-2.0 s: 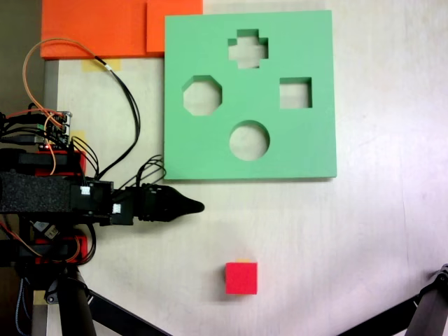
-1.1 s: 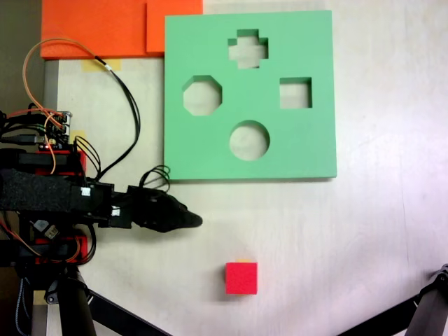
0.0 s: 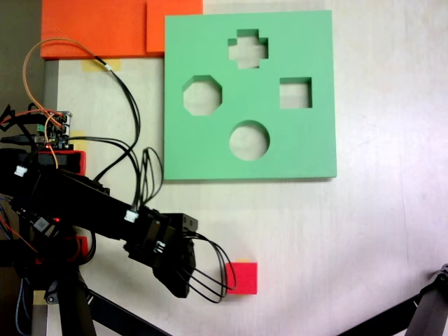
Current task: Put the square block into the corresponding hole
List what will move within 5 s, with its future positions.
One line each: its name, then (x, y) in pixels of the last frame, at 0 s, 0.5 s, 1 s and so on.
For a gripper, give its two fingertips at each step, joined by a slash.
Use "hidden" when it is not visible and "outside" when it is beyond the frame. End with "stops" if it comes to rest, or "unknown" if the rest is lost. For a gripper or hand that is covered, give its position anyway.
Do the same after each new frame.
red square block: (242, 279) (242, 279) hidden hidden hidden (234, 257) (252, 203) (269, 150) (286, 104) (295, 89) (294, 86)
black robot gripper: (194, 232)/(183, 295) (233, 249)/(228, 311) (244, 257)/(243, 310) (242, 252)/(240, 298) (239, 247)/(237, 286) (237, 242)/(234, 274) (252, 186)/(250, 219) (268, 130)/(265, 164) (283, 83)/(281, 117) (290, 71)/(286, 105) (289, 67)/(286, 102)

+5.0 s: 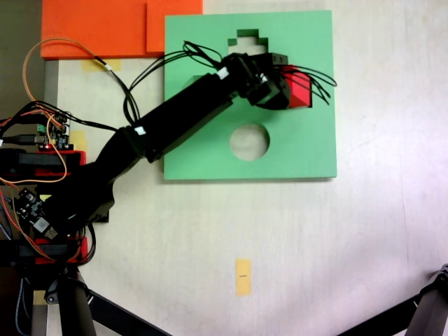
black robot gripper: (289, 67)/(286, 102) (292, 69)/(289, 103) (292, 68)/(289, 103) (291, 68)/(289, 102) (291, 67)/(288, 102) (292, 68)/(290, 104) (293, 69)/(291, 106) (287, 73)/(287, 118) (268, 81)/(273, 146) (225, 153)/(234, 213) (203, 209)/(208, 239)

